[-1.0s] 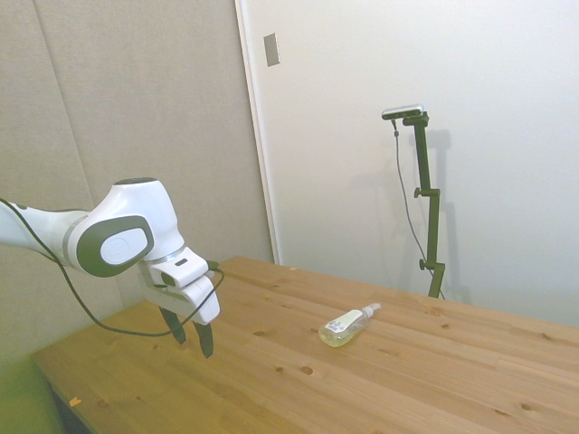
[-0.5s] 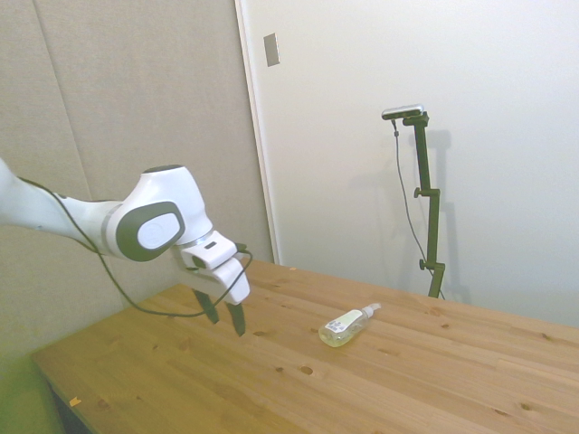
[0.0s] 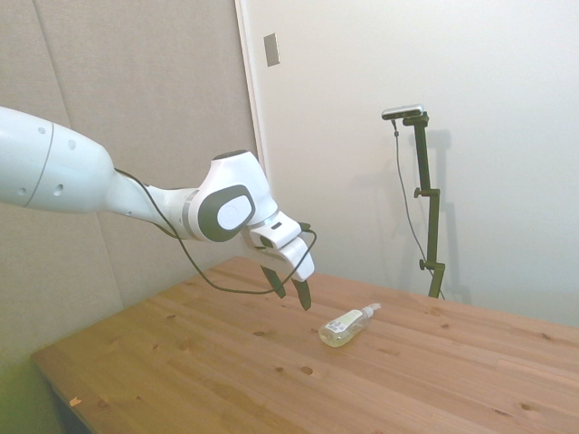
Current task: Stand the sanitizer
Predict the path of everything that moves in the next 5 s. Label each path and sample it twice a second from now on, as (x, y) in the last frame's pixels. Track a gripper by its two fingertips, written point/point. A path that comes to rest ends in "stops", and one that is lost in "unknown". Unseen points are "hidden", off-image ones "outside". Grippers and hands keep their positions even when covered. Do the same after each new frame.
clear sanitizer pump bottle: (346, 326) (346, 326) (346, 326) (346, 326) (346, 326) (345, 326) (340, 315) (345, 277) (338, 276) (337, 283) (336, 291)
gripper: (309, 304)/(287, 293) (357, 298)/(336, 287) (373, 304)/(353, 293) (375, 314)/(355, 302) (375, 318)/(355, 305) (372, 318)/(360, 310) (367, 308)/(363, 305) (364, 255)/(360, 253) (349, 254)/(346, 251) (342, 272)/(339, 269) (343, 272)/(340, 269)

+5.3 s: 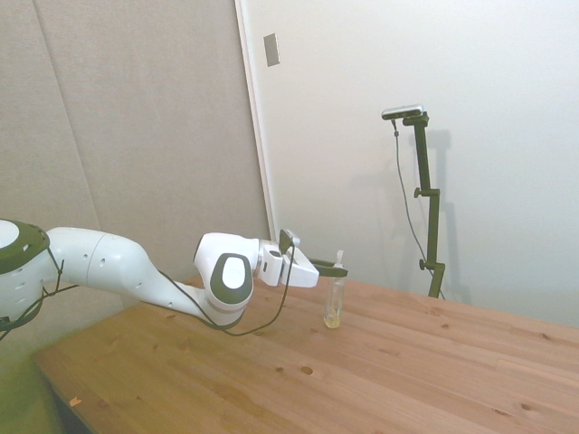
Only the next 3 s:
gripper: (343, 272)/(340, 270) (344, 273)/(339, 268) (346, 276)/(335, 266) (325, 272)/(311, 261) (297, 289)/(280, 277) (267, 283)/(247, 274) (266, 285)/(245, 278)

